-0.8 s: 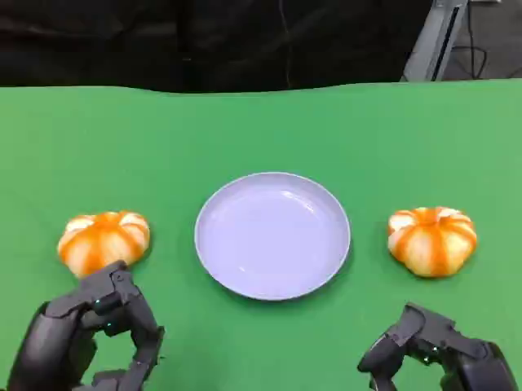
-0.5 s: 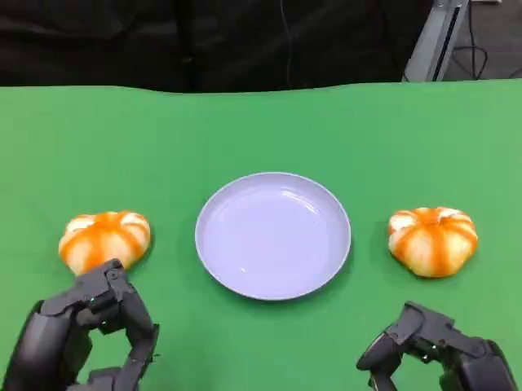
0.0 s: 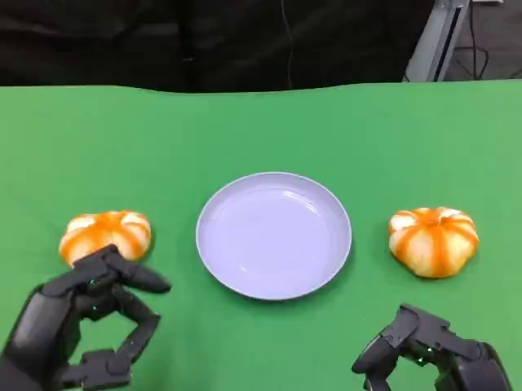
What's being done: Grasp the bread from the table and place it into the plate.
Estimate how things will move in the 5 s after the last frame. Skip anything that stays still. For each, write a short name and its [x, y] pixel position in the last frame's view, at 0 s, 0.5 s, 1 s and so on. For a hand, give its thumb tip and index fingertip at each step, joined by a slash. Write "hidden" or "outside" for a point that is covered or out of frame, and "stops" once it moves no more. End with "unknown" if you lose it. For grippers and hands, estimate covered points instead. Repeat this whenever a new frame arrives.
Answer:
orange striped bread roll: [104, 243] [104, 243] [104, 243] [110, 235] [141, 194] [221, 169] [253, 210] [274, 238] [277, 243] stops
left robot hand: [157, 317]/[170, 288] [126, 279]/[131, 186] [120, 268]/[127, 204] [120, 252]/[129, 206] [151, 214]/[156, 166] [222, 199]/[238, 140] [249, 230]/[277, 161] [264, 244]/[300, 167] [257, 236]/[283, 154] [215, 259]/[229, 197] [147, 308]/[167, 296]

